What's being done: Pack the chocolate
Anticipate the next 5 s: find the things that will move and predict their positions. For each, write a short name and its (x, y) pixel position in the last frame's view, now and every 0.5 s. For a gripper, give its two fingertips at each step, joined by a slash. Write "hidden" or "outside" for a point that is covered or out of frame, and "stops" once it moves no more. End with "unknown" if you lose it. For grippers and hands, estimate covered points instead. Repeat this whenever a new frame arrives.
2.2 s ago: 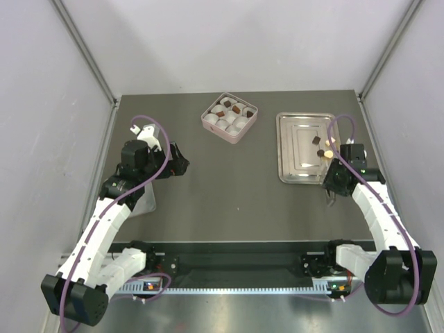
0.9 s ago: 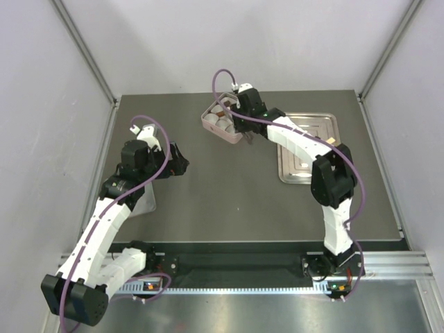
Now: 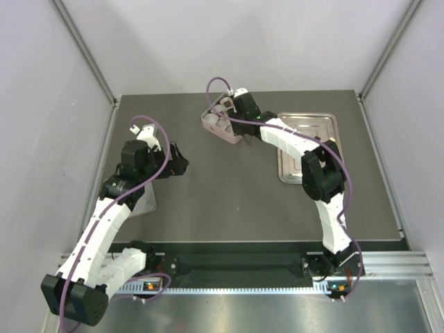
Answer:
metal tongs: (239, 130) (244, 125) (287, 132) (326, 156) (331, 162) (330, 164) (331, 163) (331, 162) (327, 157) (300, 146) (253, 131)
white chocolate piece: hidden hidden hidden hidden (328, 143) (328, 143) (328, 143) (328, 143) (328, 143) hidden (244, 114)
robot's right gripper: (236, 130)/(244, 127) (241, 126)/(250, 123) (285, 134)/(296, 132) (323, 159)/(333, 161) (327, 168)/(337, 172) (325, 168)/(335, 171) (327, 167)/(336, 171) (328, 166)/(336, 169) (329, 161)/(336, 163) (287, 142)/(294, 143) (246, 132)/(252, 131)

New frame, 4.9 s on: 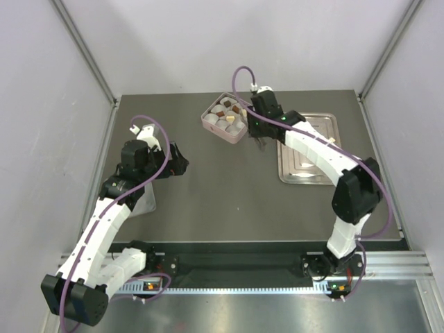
metal tongs: (255, 130) (248, 133) (248, 135) (249, 135) (250, 131) (277, 134) (323, 153) (324, 158) (323, 161) (322, 163) (321, 165)
white chocolate piece: (245, 113) (240, 116) (239, 119) stops
robot's right gripper: (250, 131)/(256, 131) (243, 134)/(250, 132) (245, 134)/(252, 132) (245, 135)/(253, 132) (246, 134)/(254, 132) (268, 123)/(279, 122) (319, 156)/(330, 158) (320, 162)/(330, 164) (319, 166)/(329, 168) stops

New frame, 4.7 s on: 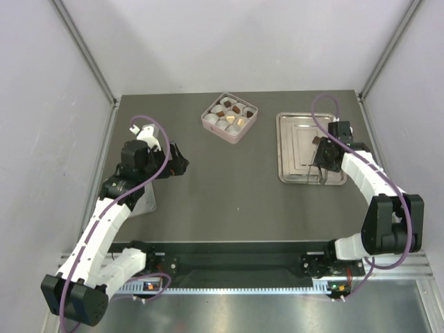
metal tongs: (322, 164) (321, 164) (305, 155) (261, 137) (230, 130) (227, 132) (226, 131) (227, 128) (270, 118) (299, 133) (320, 146)
round dark chocolate: hidden hidden (299, 144) (250, 122) (216, 117) (213, 120) stops
robot's right gripper: (317, 165)/(327, 168) (317, 166)/(325, 168) (304, 161)/(312, 163) (245, 131)/(253, 131) (225, 130)/(232, 128) (220, 131)/(227, 129) (220, 133)/(228, 130) (222, 129)/(230, 126) (266, 116)/(276, 114) (306, 140)/(317, 141) (315, 151)/(325, 153)

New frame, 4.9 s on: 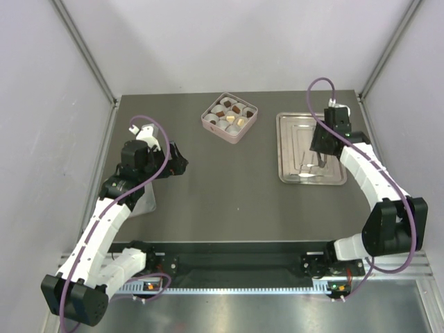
metal tongs: (321, 144) (319, 149) (317, 153) (316, 153) (314, 144) (312, 138) (311, 141) (311, 145) (311, 144) (313, 143) (317, 137)
robot's right gripper: (315, 147)/(326, 150) (313, 153)/(323, 155) (312, 155)/(321, 158) (311, 154)/(318, 156) (310, 145)/(317, 147) (306, 139)/(315, 141) (305, 144)/(314, 146) (304, 148)/(313, 150) (306, 146)/(311, 147) (308, 144)/(314, 145) (313, 138)/(322, 140)

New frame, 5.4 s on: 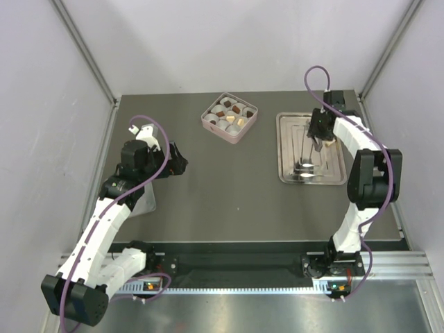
metal tongs: (315, 135) (315, 139) (312, 131) (267, 133) (237, 136) (235, 137) (243, 136) (280, 129) (306, 131) (321, 140) (327, 147)
square dark chocolate: hidden hidden (307, 114) (257, 118) (224, 122) (223, 124) (223, 126) hidden hidden hidden hidden
robot's right gripper: (310, 137)/(320, 139) (310, 139)/(317, 140) (308, 130)/(315, 132) (247, 125)/(254, 124) (235, 138)/(242, 136) (232, 138)/(240, 136) (232, 139)/(241, 136) (258, 123)/(268, 121) (315, 141)/(325, 143) (322, 147)/(332, 151) (320, 151)/(329, 156)

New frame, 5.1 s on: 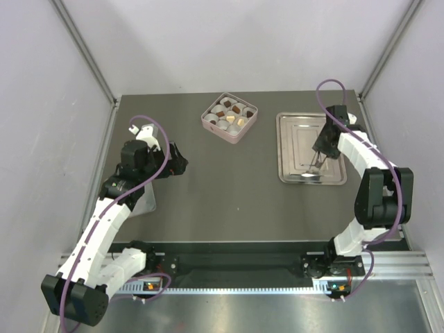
metal tongs: (326, 148) (325, 149) (315, 144) (270, 132) (245, 136) (244, 138) (249, 136) (256, 132) (263, 146) (256, 189) (253, 198)
white chocolate piece: hidden hidden hidden (261, 115) (233, 122) (234, 128) stops
robot's right gripper: (319, 151)/(328, 156) (319, 150)/(324, 153) (309, 147)/(314, 149) (263, 127)/(268, 127) (239, 140)/(245, 139) (239, 141)/(246, 140) (240, 141)/(247, 141) (248, 133)/(256, 132) (258, 152)/(266, 151) (248, 185)/(258, 183) (246, 190)/(259, 190)

